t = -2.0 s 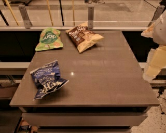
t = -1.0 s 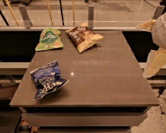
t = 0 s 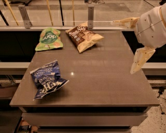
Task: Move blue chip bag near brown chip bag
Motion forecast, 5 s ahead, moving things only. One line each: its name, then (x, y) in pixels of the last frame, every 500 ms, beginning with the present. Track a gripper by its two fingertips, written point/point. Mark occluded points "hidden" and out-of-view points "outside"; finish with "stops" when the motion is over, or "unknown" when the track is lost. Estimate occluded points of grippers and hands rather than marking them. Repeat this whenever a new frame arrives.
robot gripper: (111, 23)/(132, 73) (107, 21)/(128, 71) (95, 20)/(117, 69) (77, 27)/(106, 68) (64, 38)/(98, 71) (54, 48)/(91, 75) (49, 53)/(86, 80) (45, 57)/(80, 84) (42, 59)/(77, 87) (40, 59)/(74, 89) (38, 60)/(72, 91)

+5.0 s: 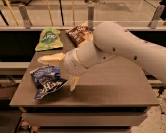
blue chip bag: (48, 79) (47, 79) (45, 78) (44, 77) (43, 76) (44, 73) (51, 65) (59, 51) (67, 40) (81, 35) (95, 30)
robot gripper: (38, 60)/(72, 91) (39, 63)/(68, 89) (44, 72)/(59, 85) (46, 73)/(57, 83) (49, 74)/(54, 80) (52, 71)/(55, 74) (59, 55)/(62, 59) (67, 39)/(70, 43) (76, 27)/(79, 32) (89, 21)/(93, 26) (103, 14)/(106, 19)

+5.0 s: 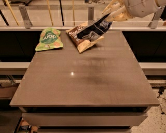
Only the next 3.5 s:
blue chip bag: (95, 30) (104, 25) (111, 25) (114, 27) (111, 33) (108, 39) (106, 42) (105, 42)
robot gripper: (103, 14)/(106, 19) (110, 11)/(113, 16) (115, 11)/(118, 16) (117, 16)/(120, 20) (114, 24)/(117, 28) (111, 32)/(114, 36) (107, 38)/(109, 41) (107, 38)/(109, 41)

